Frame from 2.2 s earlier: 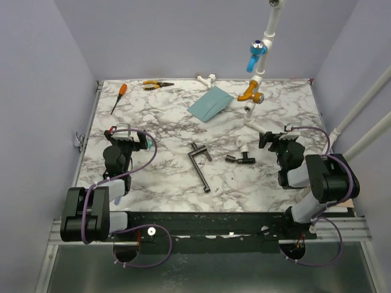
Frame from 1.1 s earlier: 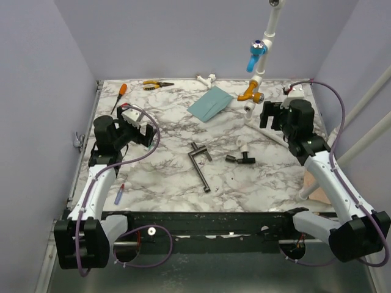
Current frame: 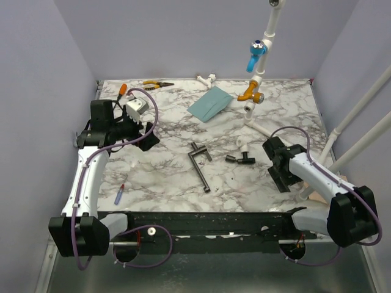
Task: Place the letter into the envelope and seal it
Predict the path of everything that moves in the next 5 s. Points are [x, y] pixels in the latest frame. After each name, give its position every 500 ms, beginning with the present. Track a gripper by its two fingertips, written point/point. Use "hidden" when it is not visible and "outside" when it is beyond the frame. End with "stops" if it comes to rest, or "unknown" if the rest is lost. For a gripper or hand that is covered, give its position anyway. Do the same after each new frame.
white pipe frame with blue and orange faucets: [305, 110] [305, 110] [305, 110] [305, 110] [306, 114] [306, 119] stops
robot's right gripper: [290, 189]/[311, 179] [295, 189]/[312, 178] [302, 190]/[317, 179] [301, 190]/[311, 177] [298, 186]/[312, 171] [308, 188]/[320, 174] [305, 178]/[319, 166] [314, 184]/[325, 172] [315, 193]/[325, 183] [318, 186]/[318, 185] [317, 159]/[317, 159]

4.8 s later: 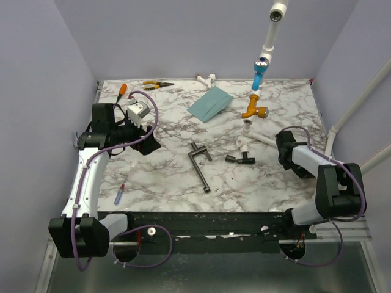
tan and cream letter paper: hidden [302, 162] [296, 161] [288, 157] [284, 154] [281, 151] [278, 147] [267, 159] [251, 164] [234, 165] [214, 158]
white pipe frame with blue and orange faucets: [306, 119] [298, 117] [288, 118] [289, 114] [292, 112] stops
robot's left gripper: [147, 133]/[160, 145] [146, 133]/[160, 145] [145, 126]/[160, 140] [194, 26]/[211, 60] [225, 55]/[238, 81] [216, 56]/[229, 86] [211, 67]/[223, 97] [201, 93]/[211, 121] [194, 116]/[202, 143] [194, 137]/[198, 163] [185, 146]/[187, 173]
robot's right gripper: [318, 176]/[319, 175] [296, 153]/[296, 153] [278, 156]/[278, 156] [275, 149]/[275, 149] [274, 147]/[274, 147] [279, 136]/[279, 136] [284, 133]/[284, 133] [272, 156]/[272, 156] [257, 169]/[257, 169] [247, 162]/[247, 162] [216, 169]/[216, 169]

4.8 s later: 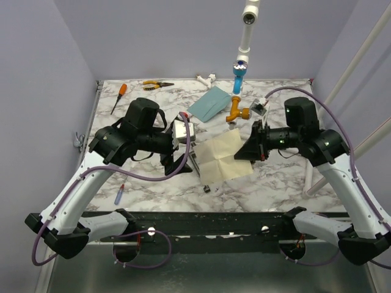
tan and cream letter paper: [223, 157] [201, 161] [196, 162] [196, 161] [193, 157] [183, 148] [175, 143] [165, 157] [154, 168] [150, 165] [153, 161]
robot's left gripper: [190, 144]/[193, 170] [179, 149]/[181, 177] [175, 151]/[178, 174] [170, 142]/[175, 168] [177, 161]/[177, 162] [175, 144]/[175, 144] [177, 133]/[177, 134] [169, 151]/[169, 151] [157, 156]/[160, 162] [133, 163]/[138, 184] [144, 171]/[144, 193]
robot's right gripper: [234, 156]/[234, 156] [207, 161]/[207, 161] [206, 157]/[206, 157] [210, 160]/[210, 160] [208, 153]/[208, 152] [199, 148]/[200, 143] [188, 164]/[189, 145] [198, 166]/[203, 145] [188, 167]/[200, 154] [171, 167]/[187, 160] [161, 162]/[178, 161]

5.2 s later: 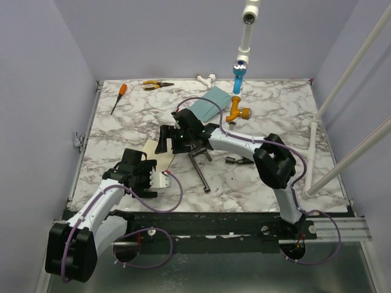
tan and cream letter paper: [155, 160] [155, 159] [149, 154] [142, 152] [133, 147] [132, 147] [137, 153] [142, 158] stops
robot's left gripper: [145, 168]/[145, 190] [147, 165]/[147, 186] [143, 156]/[145, 177] [142, 146]/[146, 166] [145, 153]/[147, 165] [146, 155]/[146, 155] [150, 156]/[150, 157] [153, 165]/[153, 165] [154, 168]/[158, 189] [151, 149]/[159, 169] [121, 146]/[130, 158]
robot's right gripper: [156, 153]/[172, 153] [154, 147]/[170, 148] [164, 160]/[166, 160] [167, 160]/[169, 160] [166, 158]/[169, 159] [166, 157]/[169, 157] [165, 153]/[175, 151] [184, 168]/[188, 154] [186, 165]/[190, 146] [181, 162]/[187, 146] [183, 162]/[190, 146]

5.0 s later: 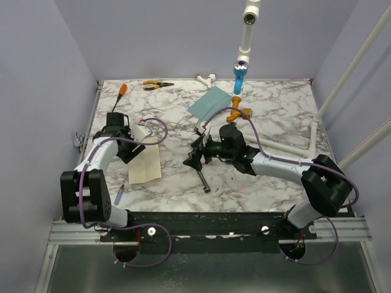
tan and cream letter paper: [144, 161] [149, 162] [166, 174] [168, 176] [167, 176] [167, 176] [165, 171] [169, 175] [171, 178] stops
robot's left gripper: [121, 146]/[130, 158] [141, 152]/[145, 165] [160, 161]/[160, 176] [161, 161]/[162, 178] [154, 159]/[158, 175] [152, 157]/[157, 173] [147, 144]/[155, 162] [153, 151]/[161, 169] [154, 167]/[159, 181] [155, 166]/[160, 180] [155, 164]/[161, 179]
robot's right gripper: [183, 162]/[190, 146] [189, 168]/[197, 153] [199, 189]/[204, 169] [187, 190]/[187, 170] [177, 195]/[174, 179] [173, 188]/[173, 187] [170, 175]/[170, 175] [180, 177]/[180, 177] [183, 180]/[188, 177] [187, 191]/[191, 172] [178, 176]/[185, 160]

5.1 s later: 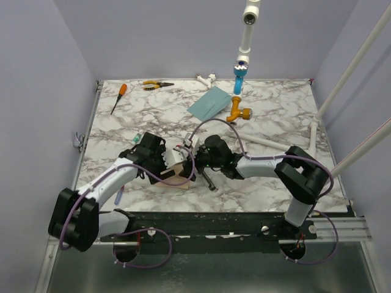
tan and cream letter paper: [172, 176] [173, 176] [174, 177] [176, 178] [183, 180] [183, 172] [175, 147] [166, 141] [162, 143] [161, 146] [162, 147]
robot's left gripper: [155, 162]/[161, 178] [153, 164]/[158, 186] [161, 171]/[162, 192] [165, 163]/[167, 184] [164, 161]/[166, 181] [149, 153]/[158, 174] [135, 153]/[151, 175] [145, 161]/[161, 186] [153, 158]/[165, 174] [158, 163]/[164, 171] [159, 162]/[162, 167]
robot's right gripper: [179, 175]/[186, 159] [172, 170]/[181, 157] [168, 168]/[177, 158] [169, 173]/[175, 166] [172, 173]/[173, 172] [174, 171]/[174, 171] [167, 134]/[167, 134] [161, 132]/[161, 132] [157, 133]/[157, 132] [156, 138]/[157, 137] [157, 140]/[157, 139]

